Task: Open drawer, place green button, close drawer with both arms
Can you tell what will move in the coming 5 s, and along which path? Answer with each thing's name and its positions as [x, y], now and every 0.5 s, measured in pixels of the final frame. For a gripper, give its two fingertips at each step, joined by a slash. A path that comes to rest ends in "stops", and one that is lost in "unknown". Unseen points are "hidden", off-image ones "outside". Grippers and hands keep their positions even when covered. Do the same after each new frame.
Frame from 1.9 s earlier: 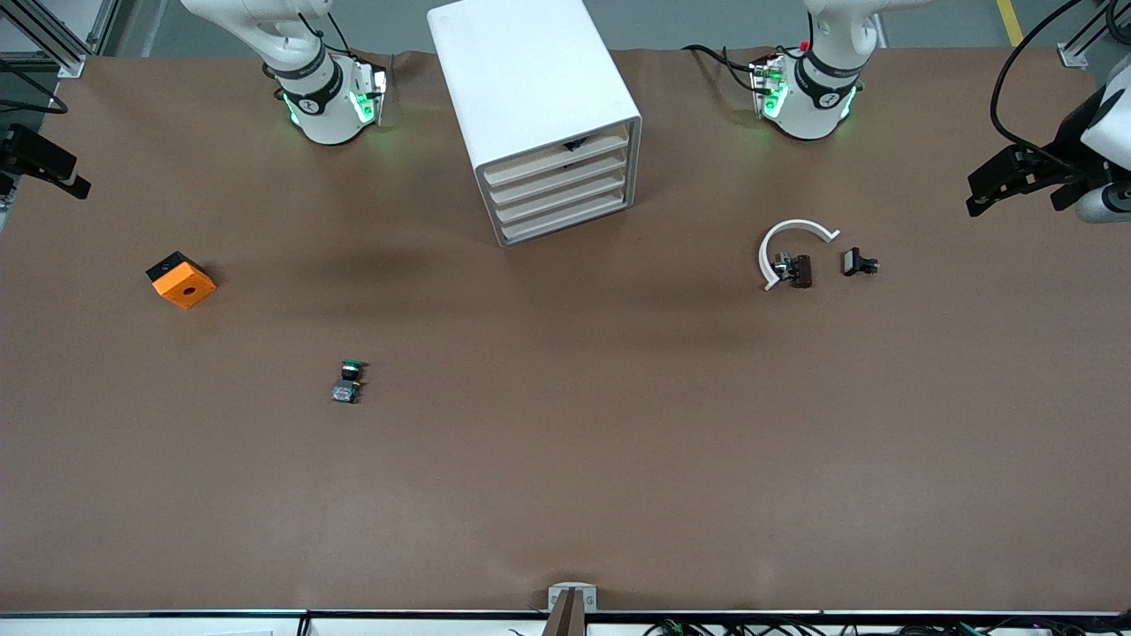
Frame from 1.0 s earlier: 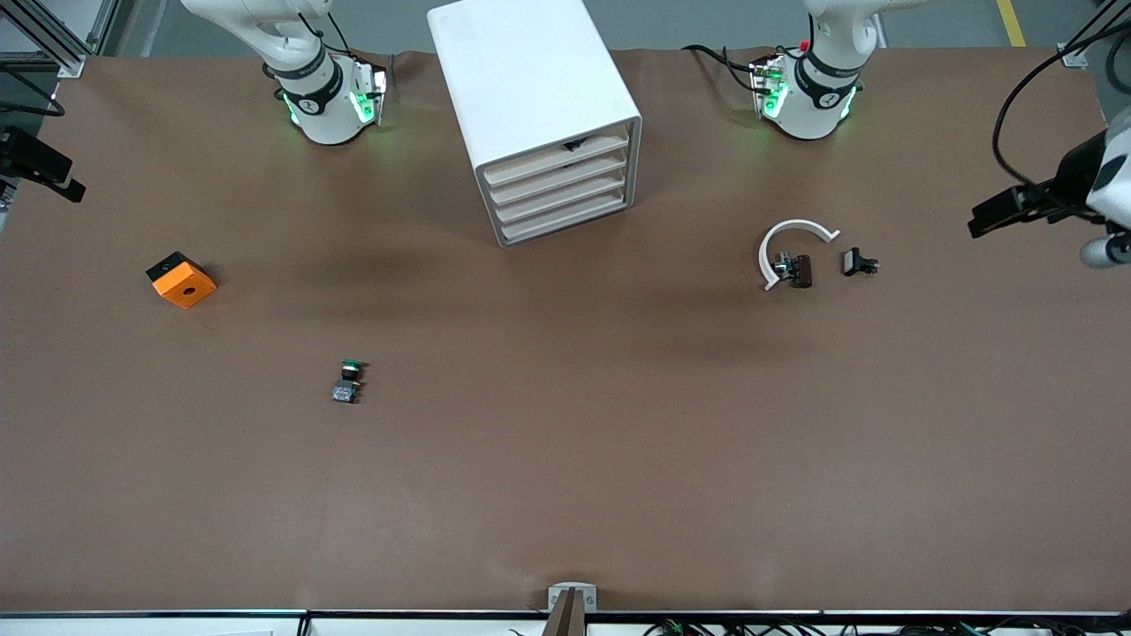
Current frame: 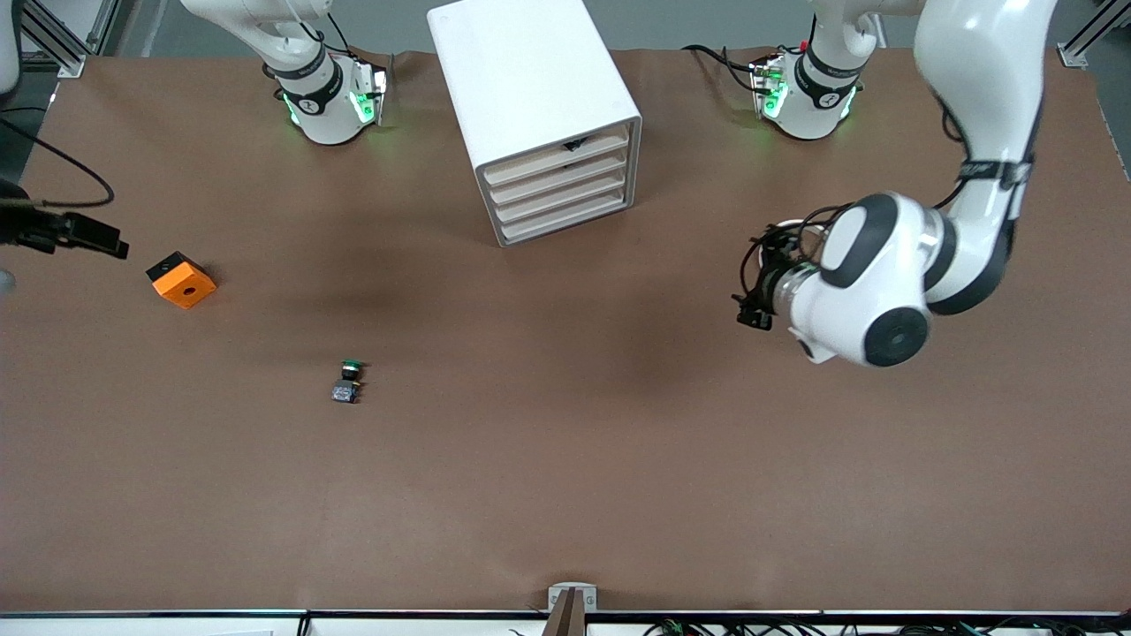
green button: [348, 382] [348, 382] [348, 382] [348, 382] [348, 382] [348, 382] [349, 381] [355, 378] [407, 357] [485, 310] [555, 263]
white drawer: [555, 180] [555, 180] [555, 180] [555, 180] [555, 181] [556, 181] [560, 189] [575, 218] [579, 229] stops
robot's left gripper: [738, 294]/[755, 242] [669, 291]/[669, 247] [614, 268]/[613, 230] [594, 239]/[590, 214] [584, 217]/[579, 195] [571, 200]/[568, 186] [580, 218]/[579, 213] [604, 267]/[602, 262] [613, 290]/[608, 275] [655, 337]/[641, 299] [719, 353]/[705, 303]
robot's right gripper: [54, 245]/[121, 250] [111, 287]/[174, 294] [236, 356]/[289, 362] [282, 383]/[331, 388] [312, 378]/[358, 382] [318, 386]/[363, 390] [324, 392]/[366, 396] [343, 393]/[362, 397] [392, 371]/[410, 380] [463, 322]/[480, 335] [536, 263]/[552, 278]

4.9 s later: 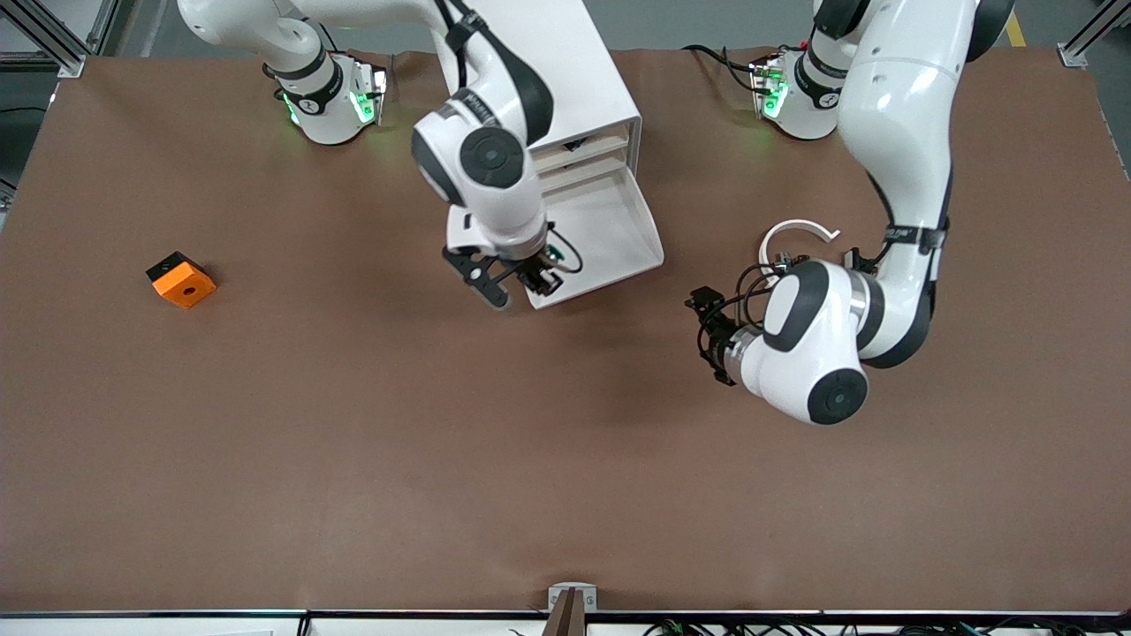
green button: [546, 269] [580, 246] [580, 242] [580, 244] [581, 239] [581, 238] [581, 238] [579, 230] [574, 217] [570, 203] hidden
white drawer: [580, 231] [580, 231] [580, 231] [580, 231] [580, 231] [580, 231] [580, 231] [577, 224] [572, 214] [568, 203] [557, 183]
robot's left gripper: [705, 351]/[691, 303] [733, 349]/[731, 293] [704, 335]/[727, 287] [670, 335]/[702, 300] [651, 329]/[688, 302] [629, 325]/[667, 301] [618, 319]/[657, 296] [611, 306]/[650, 285] [605, 297]/[644, 277] [583, 271]/[622, 251] [559, 241]/[598, 223]
robot's right gripper: [525, 274]/[541, 289] [566, 247]/[579, 263] [563, 243]/[576, 258] [562, 247]/[575, 261] [566, 240]/[579, 254] [570, 235]/[583, 249] [570, 232]/[587, 253] [558, 227]/[594, 255] [506, 238]/[558, 250] [363, 264]/[427, 266] [159, 256]/[230, 252]

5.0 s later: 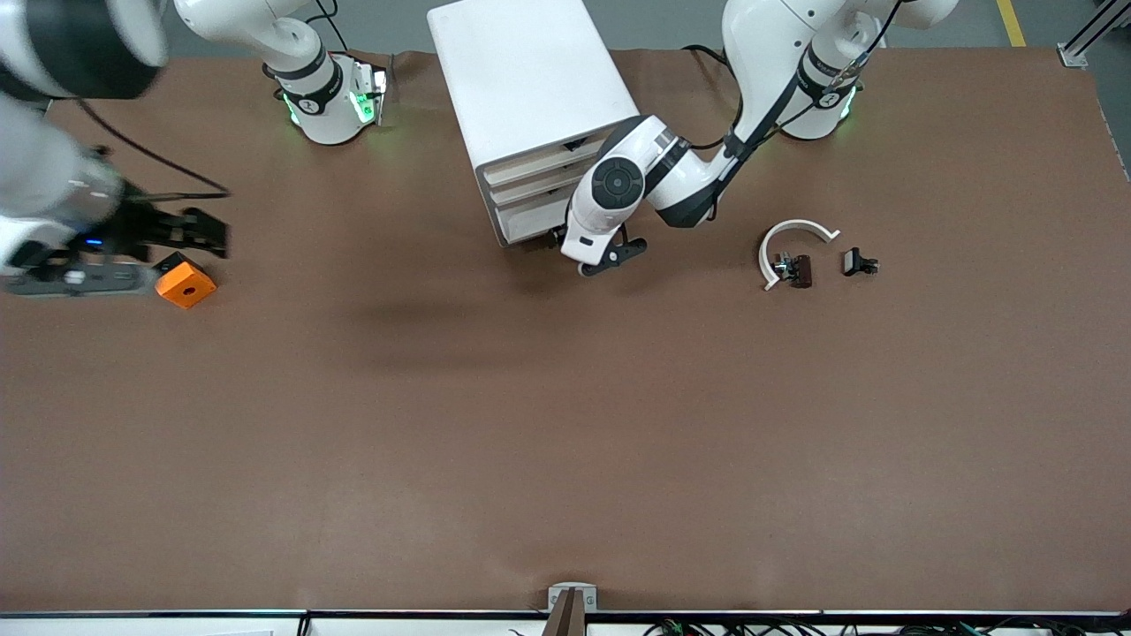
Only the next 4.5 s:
robot's left gripper: [559, 240]/[598, 222] [548, 224]/[586, 205] [559, 254]/[594, 228] [664, 335]/[693, 298] [846, 319]/[883, 271] [917, 297]/[977, 260] [980, 233]/[1054, 213] [959, 201]/[1033, 186] [939, 197]/[1012, 184] [924, 186]/[995, 177]
robot's right gripper: [153, 255]/[224, 252] outside/[66, 231] outside/[25, 225] outside/[25, 225] outside/[30, 214] outside/[16, 212] outside/[23, 196] outside/[47, 181] outside/[53, 167] outside/[71, 158]

